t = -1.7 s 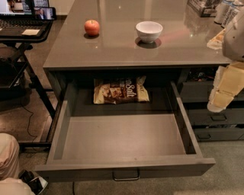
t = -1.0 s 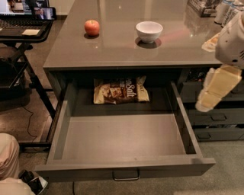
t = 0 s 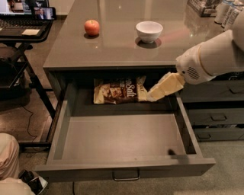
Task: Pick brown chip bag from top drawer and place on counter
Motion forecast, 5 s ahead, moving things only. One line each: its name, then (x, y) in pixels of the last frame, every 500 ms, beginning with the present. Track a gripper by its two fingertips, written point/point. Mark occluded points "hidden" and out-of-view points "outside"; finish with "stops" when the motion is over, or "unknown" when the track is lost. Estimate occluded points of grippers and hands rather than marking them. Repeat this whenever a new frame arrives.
robot gripper: (149, 98)/(177, 61) (135, 97)/(166, 67) (128, 96)/(159, 71) (126, 96)/(156, 74) (125, 97)/(154, 78) (123, 99)/(152, 82) (121, 102)/(149, 86) (120, 102)/(147, 86) (119, 102)/(146, 83) (117, 102)/(143, 82) (115, 101)/(139, 81)

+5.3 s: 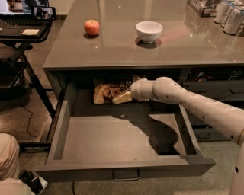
brown chip bag: (121, 91) (121, 91) (121, 91) (121, 90) (121, 90) (121, 90) (120, 89) (123, 90) (125, 94) (128, 100) (132, 106)
robot gripper: (114, 101)/(136, 80) (111, 100)/(132, 79) (109, 99)/(130, 79) (109, 100)/(129, 81) (110, 101)/(128, 82) (111, 101)/(126, 84) (112, 99)/(120, 87) (117, 95)/(122, 88) (121, 97)/(124, 92) (124, 104)/(127, 98) (129, 110)/(131, 103)

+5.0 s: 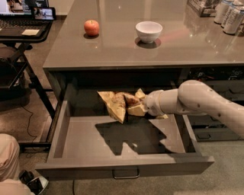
brown chip bag: (132, 106) (134, 106) (134, 104) (138, 90) (138, 73) (129, 51) (118, 33) (106, 30) (94, 27) (95, 35) (97, 40)
robot gripper: (129, 110)/(131, 103) (130, 111)/(133, 103) (130, 109)/(133, 102) (134, 96)/(137, 88) (135, 79)/(138, 72) (125, 58)/(128, 51) (114, 39)/(117, 32) (102, 36)/(105, 29) (90, 32)/(93, 25) (91, 39)/(94, 32) (93, 45)/(96, 38)

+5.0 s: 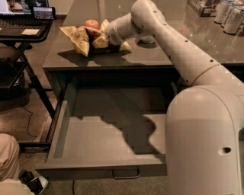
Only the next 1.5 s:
brown chip bag: (97, 40) (100, 40) (105, 38) (105, 38)
robot gripper: (93, 45)/(96, 38) (93, 53)/(104, 39) (92, 59)/(117, 33) (92, 59)/(120, 32)

